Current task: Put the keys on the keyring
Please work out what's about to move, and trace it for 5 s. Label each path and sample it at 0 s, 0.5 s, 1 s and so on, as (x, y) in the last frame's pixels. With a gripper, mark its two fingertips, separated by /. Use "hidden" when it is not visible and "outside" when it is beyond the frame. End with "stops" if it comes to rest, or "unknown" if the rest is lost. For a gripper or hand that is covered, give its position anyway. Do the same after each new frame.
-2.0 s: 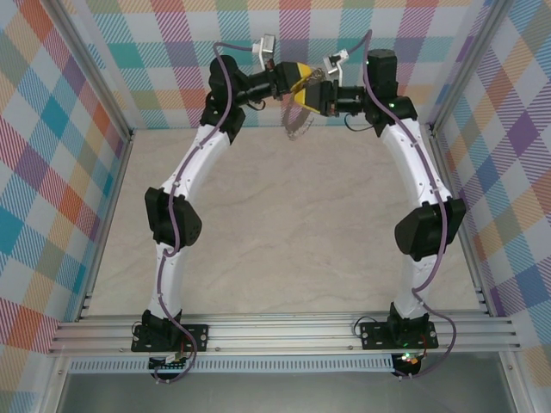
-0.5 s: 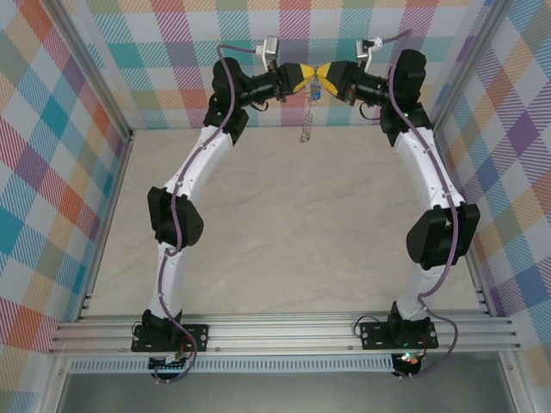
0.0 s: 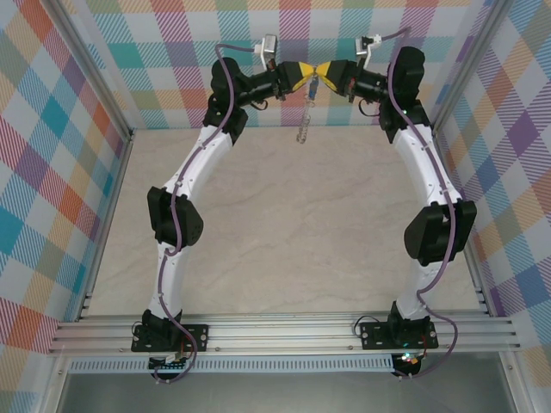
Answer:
metal keyring holder: (308, 107) (310, 105) (306, 107) (313, 120) (310, 126) (309, 128) (309, 127) (309, 127) (308, 130) (308, 128) (309, 121)
key with blue tag: (313, 90) (313, 89) (314, 90) (316, 105) (312, 112) (311, 114) (310, 113) (309, 113) (310, 114) (312, 113) (316, 107)
robot's left gripper: (312, 69)/(312, 69) (312, 68)/(312, 68) (309, 70)/(309, 65) (300, 81)/(301, 76) (307, 91)/(308, 87) (301, 88)/(303, 84) (301, 82)/(303, 79) (304, 84)/(306, 81) (311, 93)/(313, 90) (312, 94)/(313, 93) (315, 91)/(315, 91)
robot's right gripper: (317, 70)/(317, 71) (315, 67)/(315, 68) (316, 70)/(316, 70) (319, 85)/(319, 85) (315, 92)/(315, 92) (314, 93)/(314, 93) (314, 93)/(314, 93) (314, 95)/(314, 95) (314, 94)/(314, 94) (314, 94)/(314, 94) (319, 92)/(319, 97)

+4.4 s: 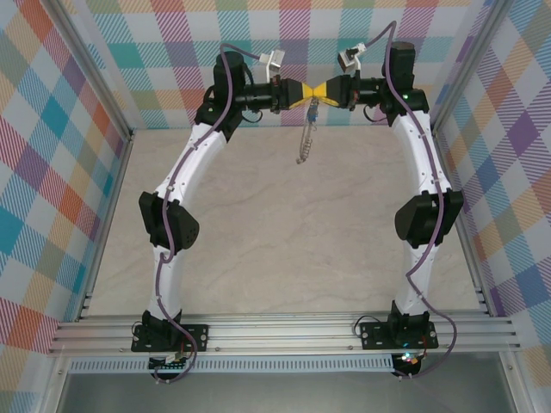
metal keyring holder: (308, 129) (309, 122) (310, 115) (313, 117) (310, 115) (311, 109) (315, 106) stops
key with blue tag: (312, 114) (315, 108) (319, 102) (327, 100) (328, 98) (326, 94) (323, 93) (319, 95) (317, 94) (316, 89) (319, 88)
robot's left gripper: (312, 94)/(313, 93) (314, 92)/(314, 92) (318, 78)/(318, 78) (320, 76)/(320, 76) (319, 75)/(319, 74) (319, 73)/(319, 73) (319, 72)/(319, 72) (318, 76)/(318, 76) (316, 66)/(316, 66) (316, 65)/(316, 65) (315, 61)/(316, 61)
robot's right gripper: (314, 94)/(314, 94) (315, 93)/(315, 96) (335, 96)/(337, 100) (324, 98)/(327, 102) (320, 91)/(323, 94) (312, 92)/(315, 95) (337, 80)/(340, 84) (340, 62)/(342, 67) (331, 60)/(332, 64) (318, 61)/(319, 65) (319, 63)/(319, 63)

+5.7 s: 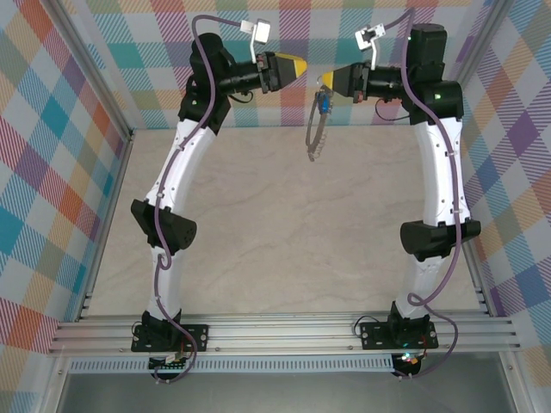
metal keyring holder: (319, 122) (317, 123) (312, 123) (313, 126) (317, 126) (318, 125) (319, 122) (320, 119) (322, 116) (324, 117) (324, 112)
key with blue tag: (324, 103) (316, 110) (317, 109) (318, 110) (320, 109) (319, 109) (322, 107) (325, 103) (327, 100) (329, 99) (329, 93)
robot's left gripper: (301, 61)/(304, 64) (310, 79)/(312, 82) (313, 83)/(314, 86) (319, 87)/(320, 89) (320, 87)/(322, 89) (315, 78)/(319, 81) (319, 84)/(322, 85) (324, 82)/(326, 83) (326, 81)/(327, 81) (329, 78)/(329, 78) (328, 70)/(328, 70)
robot's right gripper: (324, 79)/(324, 79) (322, 90)/(322, 90) (322, 89)/(322, 89) (321, 88)/(321, 88) (323, 88)/(323, 88) (323, 88)/(323, 88) (325, 84)/(325, 84) (326, 81)/(326, 81) (328, 80)/(328, 80) (329, 77)/(329, 77) (327, 70)/(330, 70)

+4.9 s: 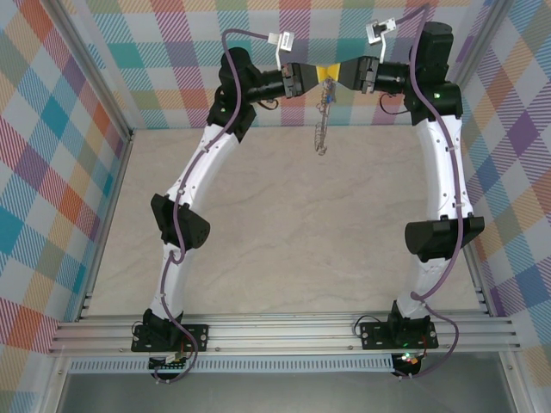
metal keyring holder: (325, 115) (321, 96) (319, 92) (317, 91) (314, 92) (314, 91) (314, 90) (314, 89) (312, 99) stops
key with blue tag: (331, 96) (324, 83) (320, 78) (319, 76) (317, 77) (318, 76) (318, 78) (319, 81) (325, 82) (328, 81) (329, 77)
robot's left gripper: (329, 72)/(329, 72) (319, 62)/(319, 62) (314, 55)/(314, 55) (313, 52)/(313, 52) (314, 53)/(314, 53) (314, 52)/(314, 52) (314, 53)/(314, 53) (313, 54)/(313, 54) (313, 60)/(313, 60) stops
robot's right gripper: (328, 72)/(330, 71) (339, 67)/(345, 68) (335, 81)/(341, 82) (323, 85)/(328, 86) (319, 74)/(324, 74) (315, 78)/(318, 78) (315, 80)/(315, 80) (318, 82)/(318, 82) (325, 83)/(325, 83) (329, 83)/(329, 83) (330, 77)/(330, 77)

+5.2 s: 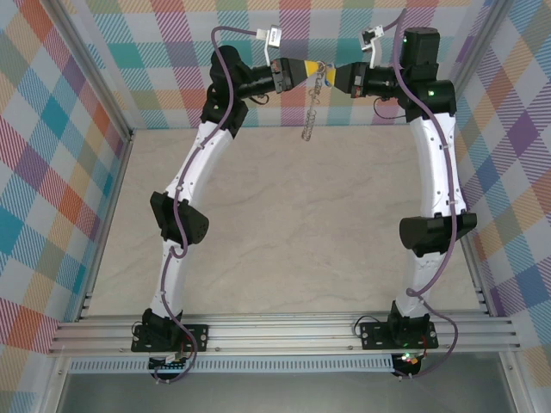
metal keyring holder: (314, 102) (316, 102) (318, 103) (325, 105) (325, 113) (320, 137) (315, 163) (313, 180) (312, 191) stops
key with blue tag: (330, 76) (328, 74) (326, 73) (335, 74) (337, 95) (336, 122) (335, 152) (334, 190) (321, 222) stops
robot's left gripper: (315, 65)/(315, 65) (317, 66)/(317, 66) (318, 66)/(318, 66) (318, 68)/(319, 68) (308, 72)/(313, 70) (291, 78)/(299, 74) (289, 84)/(297, 80) (287, 95)/(295, 90) (286, 101)/(294, 96) (251, 115)/(272, 110) (173, 172)/(206, 169)
robot's right gripper: (329, 76)/(329, 76) (328, 74)/(328, 74) (328, 72)/(328, 72) (334, 73)/(334, 73) (338, 93)/(339, 93) (334, 123)/(334, 123) (332, 155)/(332, 155) (332, 189)/(332, 189) (316, 223)/(328, 229) (332, 176)/(355, 184) (368, 183)/(398, 189)

